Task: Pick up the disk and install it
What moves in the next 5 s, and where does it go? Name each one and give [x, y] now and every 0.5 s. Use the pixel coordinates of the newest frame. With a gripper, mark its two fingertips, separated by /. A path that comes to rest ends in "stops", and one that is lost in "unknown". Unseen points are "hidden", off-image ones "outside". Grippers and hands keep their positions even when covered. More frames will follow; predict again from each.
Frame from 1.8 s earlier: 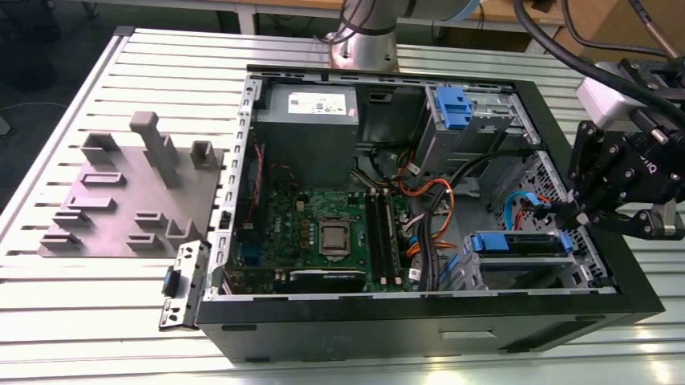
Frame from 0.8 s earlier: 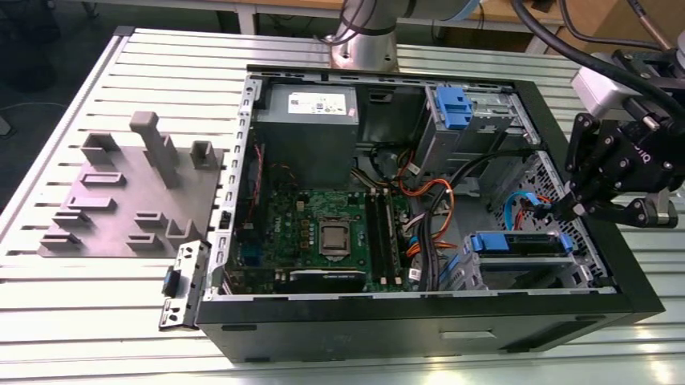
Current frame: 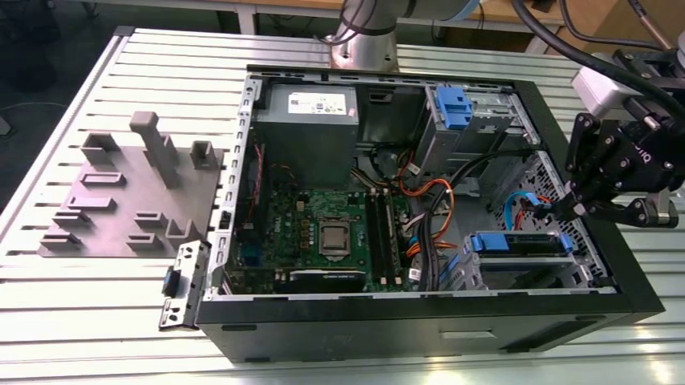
gripper: [564, 214]/[564, 215] [565, 214]/[566, 214] [563, 207]/[563, 208] [560, 202]/[560, 203] [560, 200]/[561, 201] [560, 200]/[561, 200] [560, 199]/[561, 202] [558, 195]/[563, 206] [557, 192]/[565, 208] [557, 194]/[564, 210] [554, 198]/[562, 214]

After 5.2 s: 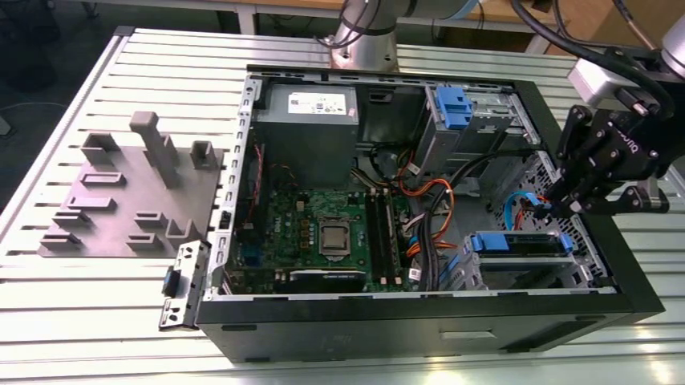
gripper: [554, 199]/[561, 215] [555, 203]/[559, 211] [556, 204]/[558, 209] [553, 204]/[555, 208] [551, 207]/[553, 212] [552, 214]/[554, 219] [551, 217]/[554, 222] [551, 220]/[553, 225] [551, 224]/[553, 229] stops

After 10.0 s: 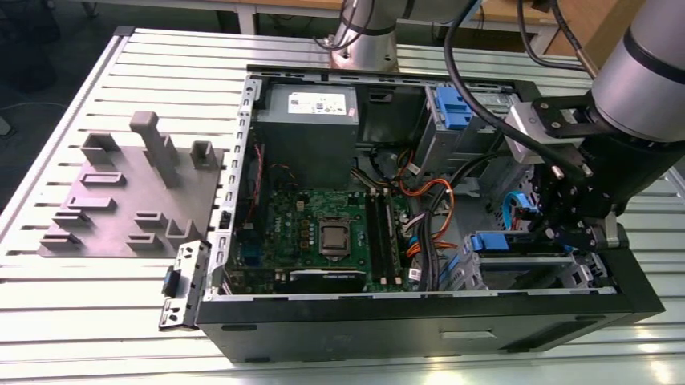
gripper: [540, 232]/[542, 237] [539, 228]/[544, 240] [542, 225]/[547, 237] [542, 225]/[547, 236] [545, 230]/[545, 230] [545, 230]/[545, 230] [544, 230]/[545, 230] [543, 230]/[543, 230] [546, 227]/[546, 228] [549, 224]/[549, 224] [554, 219]/[555, 219]

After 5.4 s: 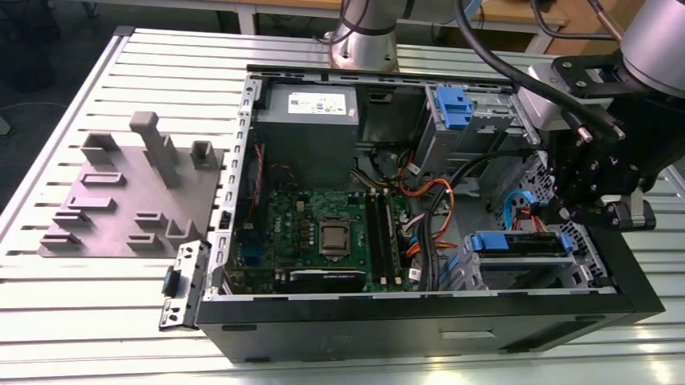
gripper: [554, 218]/[554, 218] [551, 218]/[551, 218] [550, 218]/[550, 218] [550, 218]/[550, 218] [550, 218]/[550, 218] [551, 216]/[551, 216] [550, 213]/[550, 213] [547, 209]/[547, 209] stops

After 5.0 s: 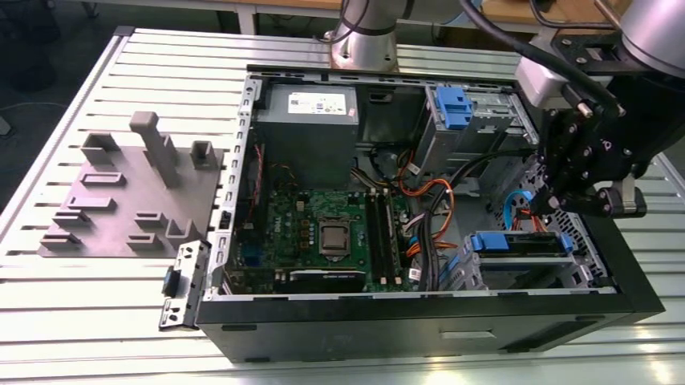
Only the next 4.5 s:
gripper: [542, 208]/[542, 209] [541, 208]/[541, 209] [539, 205]/[539, 205] [537, 201]/[537, 201] [537, 200]/[537, 201] [537, 200]/[537, 200] [537, 200]/[537, 200] [534, 194]/[539, 205] stops

